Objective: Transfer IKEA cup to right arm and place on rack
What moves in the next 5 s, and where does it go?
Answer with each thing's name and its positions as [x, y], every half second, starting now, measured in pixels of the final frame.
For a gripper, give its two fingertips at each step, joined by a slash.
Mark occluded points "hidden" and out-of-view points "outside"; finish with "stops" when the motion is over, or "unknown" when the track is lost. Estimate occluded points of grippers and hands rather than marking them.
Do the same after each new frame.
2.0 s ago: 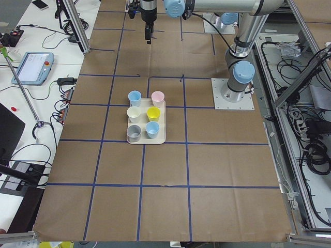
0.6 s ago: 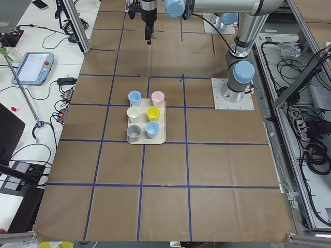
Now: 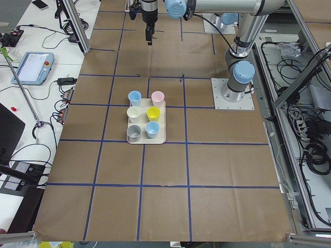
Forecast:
robot's left gripper: [150, 46]/[153, 35] [148, 54]/[151, 43] [142, 66]/[145, 55] [135, 73]/[138, 61] [133, 83]/[134, 71] [133, 89]/[135, 78] [134, 95]/[136, 84] [136, 98]/[138, 86] [135, 98]/[137, 88] [136, 95]/[136, 93] [135, 92]/[135, 92]

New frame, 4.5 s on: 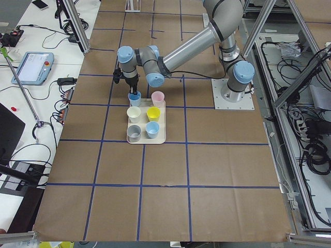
light blue cup: [134, 99] [133, 95] [131, 91] [131, 86] [131, 78] [132, 64] [129, 53] [127, 42] [126, 30] [128, 24] [136, 18]
robot's left gripper: [136, 95]/[136, 93] [135, 92]/[135, 92] [133, 87]/[133, 87] [132, 80]/[132, 79] [134, 71]/[134, 71] [134, 58]/[134, 57] [133, 46]/[133, 45] [130, 36]/[131, 35] [130, 26]/[130, 25] [135, 22]/[136, 22] [143, 11]/[144, 11]

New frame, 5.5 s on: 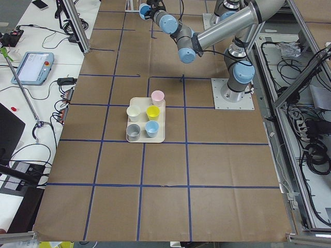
robot's right gripper: outside outside outside/[151, 2] outside/[154, 3] outside/[153, 6] outside/[153, 6] outside/[152, 10] outside/[151, 10] outside/[149, 11] outside/[148, 13] [141, 1]/[147, 15]

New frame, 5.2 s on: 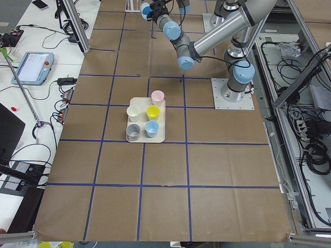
light blue cup: [146, 11] [146, 11] [146, 11] [146, 11] [146, 11] [145, 11] [144, 9] [142, 7] [139, 4] [135, 2] [131, 1]
robot's left gripper: [153, 10]/[153, 9] [153, 10]/[153, 9] [153, 10]/[153, 9] [153, 10]/[153, 9] [153, 9]/[153, 9] [152, 9]/[153, 9] [151, 9]/[154, 7] [149, 10]/[155, 6] [142, 13]/[155, 5] [135, 24]/[146, 12] [130, 41]/[137, 27]
robot's right gripper: [141, 2]/[146, 16] [142, 3]/[147, 17] [140, 3]/[146, 17] [140, 4]/[145, 18] [140, 6]/[145, 18] [139, 6]/[144, 18] [139, 6]/[143, 16] [138, 5]/[143, 16] outside/[135, 8] outside/[130, 2] outside

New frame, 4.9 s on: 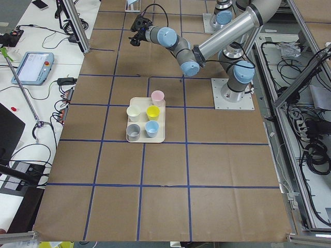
robot's left gripper: [130, 38]/[138, 24] [133, 57]/[135, 43] [140, 60]/[139, 46] [143, 51]/[141, 39] [149, 46]/[148, 35] [153, 43]/[152, 33] stops

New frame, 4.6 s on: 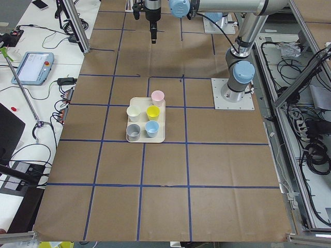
robot's left gripper: [154, 44]/[153, 33] [154, 43]/[153, 33] [153, 43]/[153, 32] [153, 43]/[153, 32] [154, 43]/[153, 32] [154, 42]/[154, 32] [154, 43]/[154, 33] [154, 43]/[154, 33] [153, 44]/[154, 33] [155, 61]/[156, 50] [157, 75]/[158, 63]

